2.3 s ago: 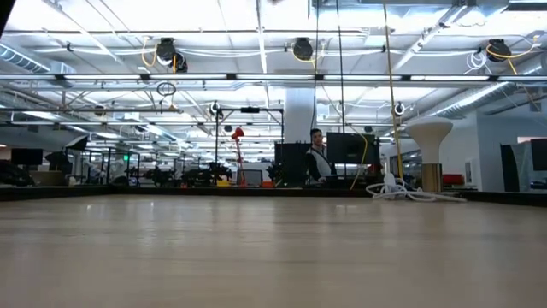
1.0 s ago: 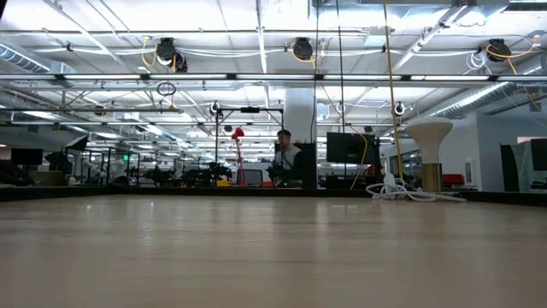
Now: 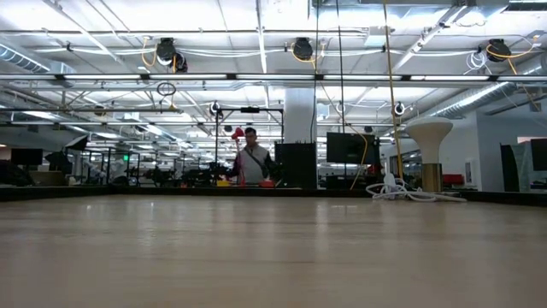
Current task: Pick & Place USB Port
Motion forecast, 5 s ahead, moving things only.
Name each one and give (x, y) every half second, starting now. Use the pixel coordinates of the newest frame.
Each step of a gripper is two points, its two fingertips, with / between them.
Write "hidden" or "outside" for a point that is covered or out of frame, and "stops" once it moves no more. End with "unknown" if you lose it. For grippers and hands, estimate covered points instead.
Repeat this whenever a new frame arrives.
robot's left gripper: outside outside outside (207, 26)/(208, 25) (181, 23)/(181, 23) (64, 132)/(64, 132) outside outside outside outside outside
robot's right gripper: outside outside outside outside (447, 119)/(447, 119) (459, 154)/(459, 154) (374, 61)/(374, 61) (345, 10)/(345, 10) (339, 3)/(339, 3) (340, 3)/(340, 3) (336, 7)/(336, 7)

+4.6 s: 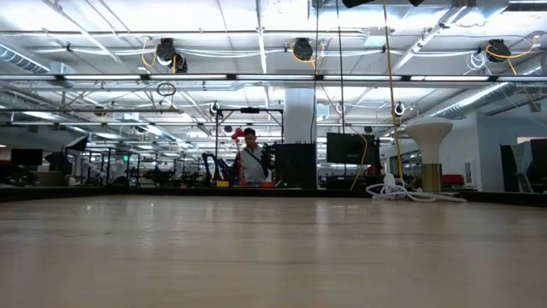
robot's left gripper: outside outside outside (127, 103)/(127, 103) (111, 40)/(111, 40) (98, 92)/(98, 92) (80, 173)/(80, 173) (76, 176)/(76, 176) (81, 172)/(81, 172) stops
robot's right gripper: (339, 4)/(339, 4) (335, 8)/(335, 8) (328, 11)/(328, 11) (324, 20)/(324, 20) outside (425, 57)/(425, 57) (440, 127)/(440, 127) (444, 141)/(444, 141) (436, 117)/(436, 117) stops

